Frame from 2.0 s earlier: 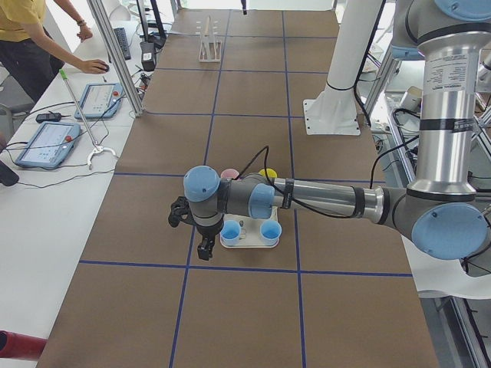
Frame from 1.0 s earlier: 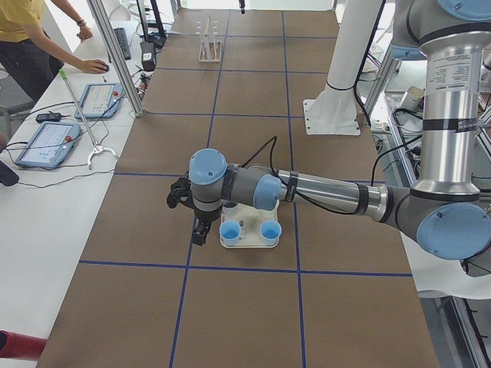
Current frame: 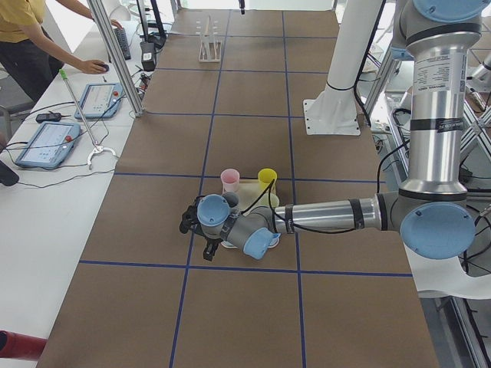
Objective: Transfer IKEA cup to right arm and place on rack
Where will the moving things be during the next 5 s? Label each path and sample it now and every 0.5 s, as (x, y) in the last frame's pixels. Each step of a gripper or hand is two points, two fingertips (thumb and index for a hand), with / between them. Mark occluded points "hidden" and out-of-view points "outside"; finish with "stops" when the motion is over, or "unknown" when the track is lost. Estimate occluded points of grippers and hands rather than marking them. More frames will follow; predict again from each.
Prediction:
light blue cup: hidden hidden hidden hidden hidden hidden (208, 148) (207, 105) (207, 62) (212, 51) (217, 45)
person's hand on image left (with watch): (114, 27)/(121, 28) (117, 32)/(124, 33) (117, 32)/(124, 33) (117, 32)/(124, 32) (117, 32)/(124, 32) (117, 32)/(124, 33) (114, 33)/(121, 34) (107, 34)/(113, 37) (99, 36)/(105, 40) stops
robot's left gripper: (213, 253)/(222, 230) (220, 251)/(230, 229) (226, 250)/(231, 237) (228, 237)/(228, 236) (215, 225)/(215, 224) (207, 193)/(207, 192) (208, 153)/(208, 152) (218, 105)/(218, 104) (212, 73)/(212, 73) (217, 57)/(216, 56) (223, 51)/(222, 51)
robot's right gripper: (243, 15)/(241, 10) (244, 16)/(242, 11) (244, 17)/(242, 12) (243, 17)/(241, 12) (242, 17)/(240, 13) (236, 20)/(235, 18) (227, 28)/(229, 27) (218, 37)/(223, 37) (214, 43)/(222, 48) (212, 25)/(223, 40) (218, 22)/(229, 41)

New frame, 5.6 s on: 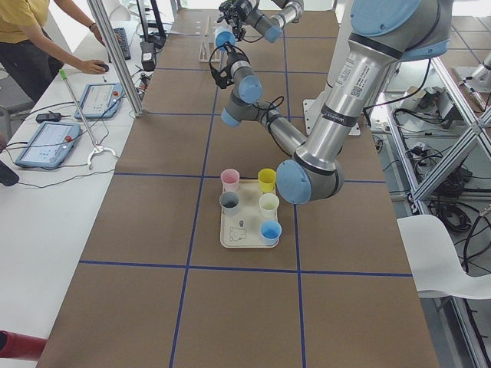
light blue cup: (224, 38) (227, 37) (228, 36) (229, 35) (225, 31) (219, 25) (213, 19) (212, 19) (216, 23) (220, 27) (219, 27)
reacher stick with green handle: (85, 123) (85, 123) (85, 123) (85, 123) (85, 123) (86, 123) (86, 123) (81, 107) (71, 77) (62, 47) (69, 33)
person's hand on image right (without watch): (100, 62)/(107, 65) (100, 63)/(107, 67) outside outside outside outside (68, 72)/(71, 80) (66, 61)/(68, 69) (61, 42)/(63, 50) (56, 23)/(58, 31) outside
person's hand on image left (with watch): (99, 40)/(104, 45) (75, 49)/(80, 53) (74, 41)/(79, 44) (75, 30)/(81, 34) (73, 29)/(79, 33) (68, 33)/(73, 38) (64, 38)/(68, 42) (60, 39)/(65, 44) (59, 37)/(63, 43) (57, 35)/(62, 41) outside
robot's left gripper: (229, 46)/(229, 46) (232, 44)/(231, 44) (233, 43)/(232, 43) (233, 42)/(232, 42) (236, 45)/(230, 35) (234, 59)/(226, 40) (233, 64)/(226, 45) (233, 66)/(226, 47) stops
robot's right gripper: (219, 24)/(230, 43) (218, 24)/(229, 43) (218, 25)/(229, 44) (219, 28)/(228, 43) (220, 29)/(228, 43) (212, 23)/(219, 35) (203, 16)/(209, 23) (210, 14)/(212, 14) (217, 19)/(217, 15) (217, 26)/(217, 21) (216, 27)/(216, 22)

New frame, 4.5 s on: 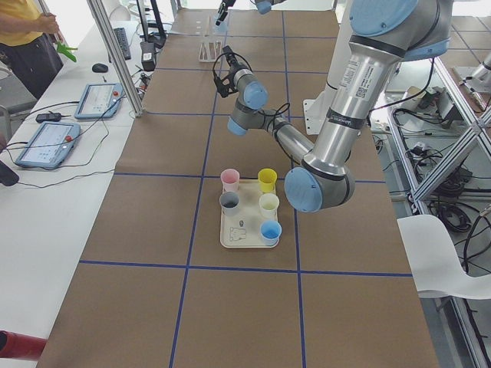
light blue cup: (220, 27) (219, 27) (218, 27) (218, 28) (218, 30) (219, 32) (218, 35) (217, 38) stops
reacher stick with green handle: (61, 48) (69, 33) (76, 18) (80, 11) hidden hidden hidden hidden hidden hidden hidden
robot's left gripper: (233, 69)/(226, 50) (234, 70)/(226, 51) (234, 70)/(226, 51) (234, 70)/(226, 51) (234, 70)/(226, 51) (234, 70)/(226, 51) (234, 70)/(226, 51) (234, 70)/(226, 51) (234, 70)/(226, 51) (235, 81)/(230, 60) (223, 127)/(225, 103)

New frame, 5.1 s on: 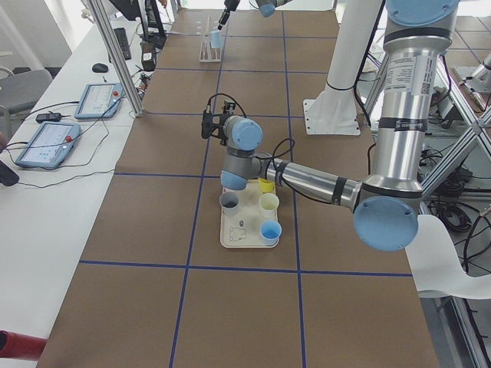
light blue cup: (270, 232) (270, 232) (270, 232) (270, 232) (270, 232) (270, 232) (270, 232) (267, 230) (264, 228) (252, 203) (235, 159)
robot's left gripper: (222, 133)/(224, 110) (224, 196)/(232, 172) (223, 229)/(230, 206) (238, 228)/(245, 206) (253, 232)/(258, 210) (261, 247)/(265, 225) (264, 253)/(267, 232) (267, 250)/(269, 238) (268, 234)/(268, 233) (241, 228)/(241, 228) (209, 187)/(209, 187)
robot's right gripper: (219, 30)/(220, 25) (219, 31)/(220, 25) (220, 32)/(221, 26) (221, 33)/(222, 27) (221, 33)/(222, 28) (221, 34)/(222, 28) (221, 34)/(222, 28) (221, 34)/(222, 28) (221, 34)/(221, 28) (221, 36)/(221, 30) (220, 43)/(221, 39)

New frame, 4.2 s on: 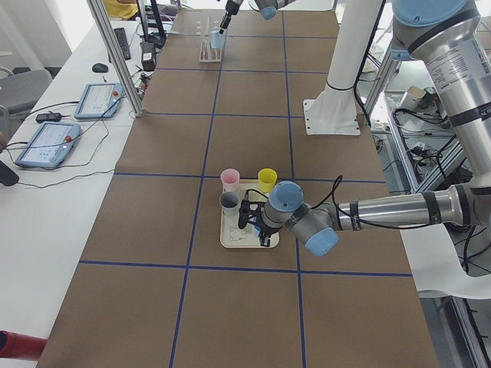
light blue cup: (262, 228) (245, 184) (228, 141) (211, 97) (215, 77) (222, 59) (228, 41) (231, 36) (233, 33) (236, 30) (236, 29)
robot's left gripper: (261, 235)/(261, 235) (226, 215)/(226, 214) (201, 163)/(201, 162) (214, 108)/(214, 107) (220, 76)/(220, 75) (225, 57)/(225, 57) (234, 47)/(234, 47) (237, 43)/(236, 43) (239, 39)/(239, 38) stops
robot's right gripper: (221, 35)/(221, 29) (220, 37)/(221, 31) (220, 50)/(221, 46) (222, 56)/(225, 56) (223, 43)/(231, 51) (229, 32)/(238, 46) (234, 22)/(243, 39) (232, 19)/(241, 37) stops

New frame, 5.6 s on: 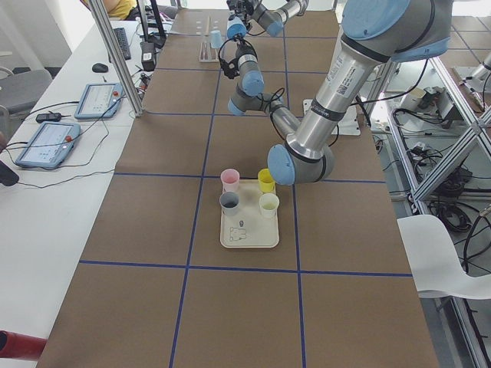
light blue cup: (236, 28) (232, 27) (226, 25) (216, 21) (211, 17) (218, 14) (219, 16) (217, 18) stops
robot's left gripper: (240, 37)/(240, 35) (242, 43)/(236, 32) (236, 53)/(231, 41) (227, 59)/(223, 47) (226, 62)/(222, 50) (226, 65)/(221, 53) stops
robot's right gripper: (231, 21)/(238, 35) (230, 20)/(237, 34) (220, 19)/(227, 31) (208, 22)/(212, 28) (209, 16)/(211, 14) (218, 16)/(218, 11) (219, 19)/(219, 14) (217, 20)/(216, 14) stops

